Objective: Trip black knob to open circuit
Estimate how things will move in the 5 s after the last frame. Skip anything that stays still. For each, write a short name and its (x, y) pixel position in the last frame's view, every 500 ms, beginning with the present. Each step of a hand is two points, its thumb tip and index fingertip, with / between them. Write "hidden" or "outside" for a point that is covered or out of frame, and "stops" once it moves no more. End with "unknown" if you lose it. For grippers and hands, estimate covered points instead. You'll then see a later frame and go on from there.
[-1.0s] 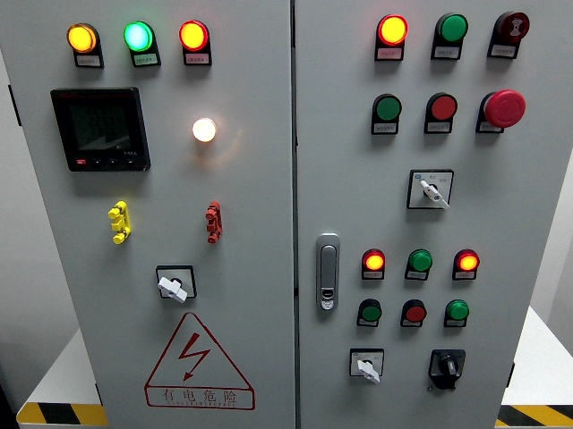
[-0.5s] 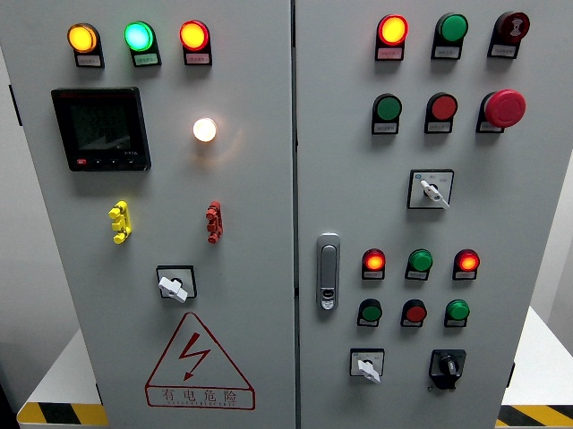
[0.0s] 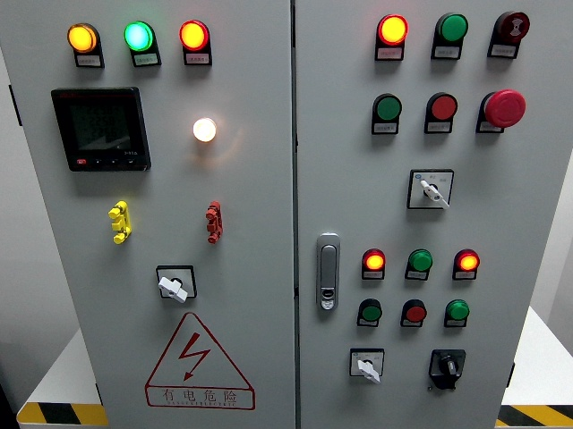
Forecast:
robot hand: outside outside outside outside outside outside outside outside (475, 427)/(471, 398) (468, 419)/(463, 385) (460, 415)/(457, 381)

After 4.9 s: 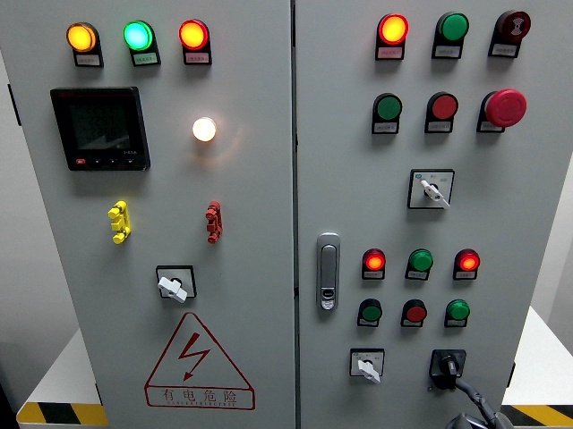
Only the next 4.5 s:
robot hand: (461, 416)/(457, 382) (456, 412)/(454, 378) (449, 414)/(451, 382) (443, 414)/(448, 383) (443, 416)/(447, 385) (457, 416)/(454, 385) (467, 427)/(465, 406) (471, 427)/(470, 409) (471, 426)/(474, 411) (467, 421)/(475, 412)

